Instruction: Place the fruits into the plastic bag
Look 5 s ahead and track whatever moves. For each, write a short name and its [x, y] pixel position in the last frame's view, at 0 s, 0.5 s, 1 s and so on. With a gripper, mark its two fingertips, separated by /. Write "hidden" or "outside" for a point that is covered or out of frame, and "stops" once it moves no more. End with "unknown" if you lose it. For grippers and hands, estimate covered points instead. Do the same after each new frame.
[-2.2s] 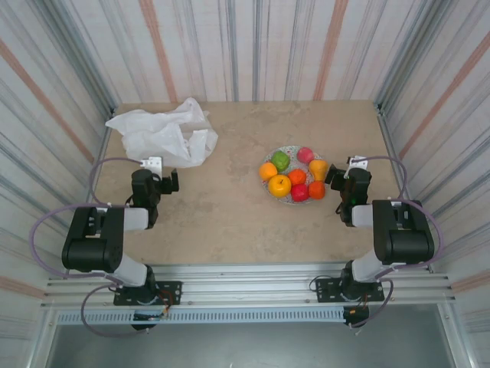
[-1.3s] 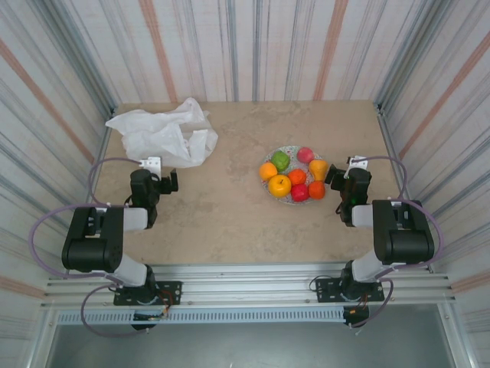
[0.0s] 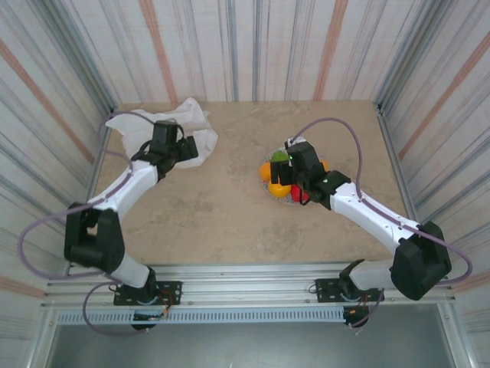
white plastic bag: [167, 136] [167, 135] [166, 134] [175, 148] [190, 168] [203, 173] [205, 174] [210, 177] [214, 179] [217, 177] [219, 173]
robot's left gripper: [168, 151]/[192, 145] [170, 144]/[185, 141] [171, 141]/[171, 141] [174, 149]/[174, 149] [182, 157]/[182, 157] [188, 157]/[188, 157] [189, 158]/[189, 158] [180, 166]/[193, 163] [166, 175]/[191, 174] [195, 161]/[195, 161] [191, 165]/[191, 165]
robot's right gripper: [272, 167]/[299, 163] [268, 172]/[294, 167] [253, 164]/[279, 159] [242, 156]/[266, 148] [208, 203]/[215, 196] [231, 176]/[243, 162] [219, 165]/[228, 157] [218, 155]/[218, 155] [212, 154]/[212, 154] [224, 148]/[224, 148] [234, 145]/[255, 141]

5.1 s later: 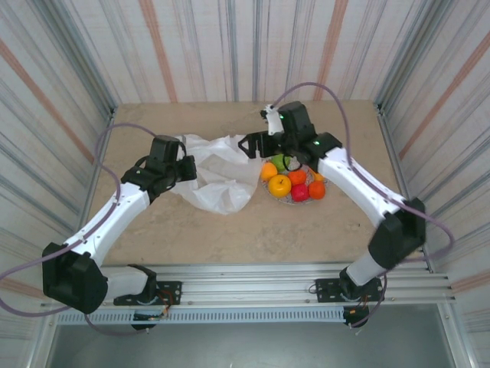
white plastic bag: [219, 173] [217, 177] [216, 181] [215, 182] [215, 182] [215, 182] [215, 182] [215, 183] [215, 185] stops
yellow apple: [279, 186] [279, 186] [279, 186] [279, 186] [279, 186] [279, 186] [278, 185] [267, 184] [241, 183] [219, 184] [219, 189]
robot's left gripper: [192, 166]/[192, 166] [189, 165]/[189, 165] [187, 164]/[187, 164] [187, 166]/[188, 166] [188, 167]/[188, 167] [188, 167]/[188, 167] [188, 167]/[188, 167] [190, 170]/[190, 170] [199, 173]/[199, 173] [206, 175]/[206, 175] [213, 175]/[213, 175]
robot's right gripper: [240, 146]/[263, 141] [266, 171]/[291, 163] [267, 189]/[290, 177] [269, 190]/[290, 177] [269, 190]/[287, 179] [267, 190]/[287, 179] [268, 191]/[286, 180] [262, 187]/[280, 179] [240, 194]/[256, 187] [209, 185]/[226, 179] [204, 182]/[223, 178]

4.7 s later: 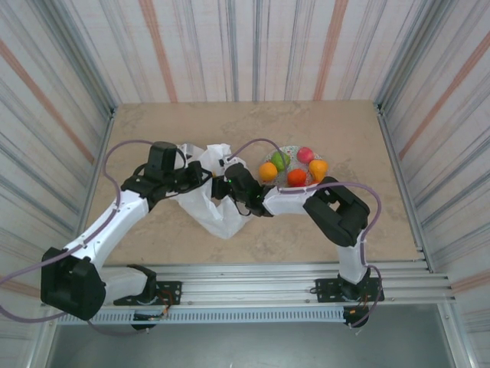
light orange fruit: [268, 171] [268, 171] [268, 171] [268, 171] [268, 171] hidden hidden hidden [258, 186] [236, 188] [217, 180]
robot's left gripper: [211, 175]/[211, 175] [212, 175]/[212, 175] [200, 175]/[200, 175] [200, 175]/[200, 175] [200, 175]/[200, 175] [200, 175]/[200, 175] [200, 175]/[200, 175] [200, 175]/[200, 175] [201, 176]/[201, 176] [202, 176]/[202, 176] [209, 176]/[209, 176]
robot's right gripper: [204, 181]/[222, 178] [205, 183]/[227, 180] [225, 182]/[248, 178] [270, 173]/[295, 170] [262, 175]/[282, 168] [258, 174]/[277, 165] [259, 176]/[276, 167] [259, 176]/[274, 168] [259, 183]/[274, 176] [231, 192]/[244, 187] [207, 182]/[220, 179]

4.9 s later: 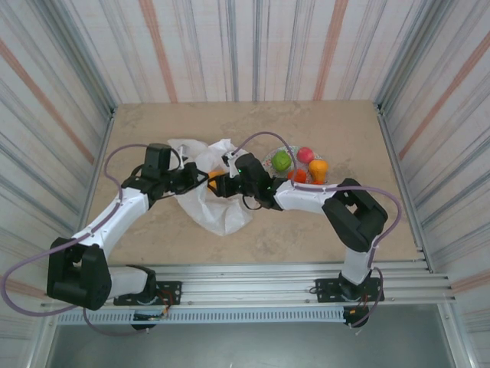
white plastic bag: [213, 185] [216, 181] [217, 178] [216, 177] [214, 177] [214, 177] [212, 179] [209, 180] [209, 180] [210, 180] [218, 174]
yellow apple: [218, 182] [222, 181] [224, 177] [223, 175] [222, 176] [221, 177] [217, 176] [215, 177] [214, 177] [215, 177] [226, 175]
light orange fruit: [217, 182] [220, 171] [219, 162] [217, 158] [215, 159] [214, 160] [211, 163] [211, 165] [211, 166] [211, 165] [220, 163]
robot's left gripper: [208, 177]/[208, 177] [212, 173]/[212, 173] [214, 173]/[214, 173] [215, 175]/[215, 175] [214, 175]/[214, 175] [210, 173]/[210, 173] [205, 173]/[205, 173] [201, 177]/[201, 177] [201, 177]/[201, 177] [201, 177]/[201, 177] [198, 171]/[198, 171]
robot's right gripper: [207, 184]/[220, 180] [207, 176]/[221, 174] [211, 155]/[225, 156] [204, 161]/[222, 162] [204, 163]/[223, 163] [208, 167]/[226, 164] [214, 185]/[229, 179] [241, 176]/[257, 172] [249, 170]/[261, 169] [243, 175]/[249, 174] [244, 156]/[244, 156]

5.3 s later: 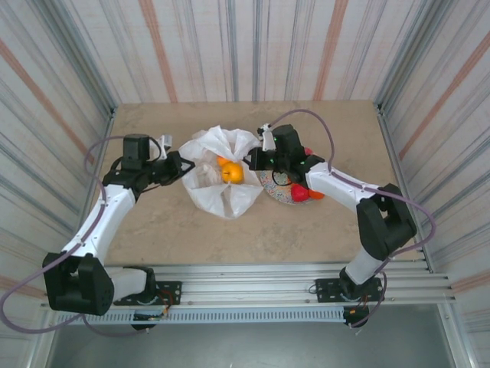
yellow apple: [232, 173] [229, 172] [226, 171] [226, 171] [226, 172] [226, 172] [226, 173] [227, 172] [226, 172] [224, 171] [222, 171]
green fruit: hidden hidden [281, 160] hidden hidden hidden [289, 157] [263, 169] [233, 179] [216, 174] [219, 191]
robot's left gripper: [194, 165]/[194, 165] [194, 164]/[194, 164] [197, 165]/[197, 165] [199, 166]/[199, 166] [200, 167]/[200, 167] [200, 167]/[200, 167] [201, 169]/[201, 169] [203, 169]/[203, 169] [207, 171]/[207, 171] stops
robot's right gripper: [242, 158]/[242, 158] [245, 173]/[253, 172] [266, 159]/[288, 156] [278, 163]/[302, 155] [271, 168]/[291, 158] [274, 168]/[288, 160] [282, 160]/[299, 154] [251, 182]/[265, 174] [226, 187]/[238, 178] [205, 180]/[219, 175] [203, 184]/[222, 179]

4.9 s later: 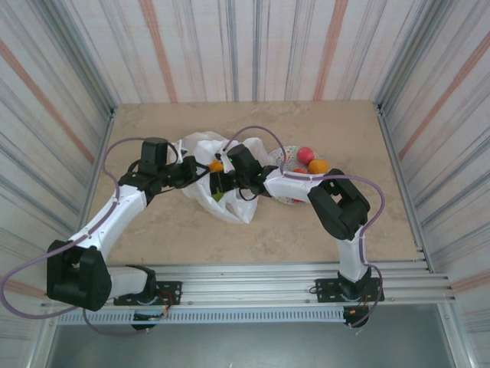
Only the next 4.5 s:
dark orange tangerine: [296, 177] hidden hidden hidden hidden hidden hidden hidden [251, 170] [228, 169]
robot's right gripper: [202, 185]/[220, 179] [218, 178]/[237, 173] [254, 167]/[275, 163] [286, 179]/[312, 171] [285, 180]/[308, 172] [286, 179]/[304, 172] [285, 178]/[299, 172] [275, 171]/[290, 167] [244, 175]/[256, 170] [216, 172]/[228, 168]

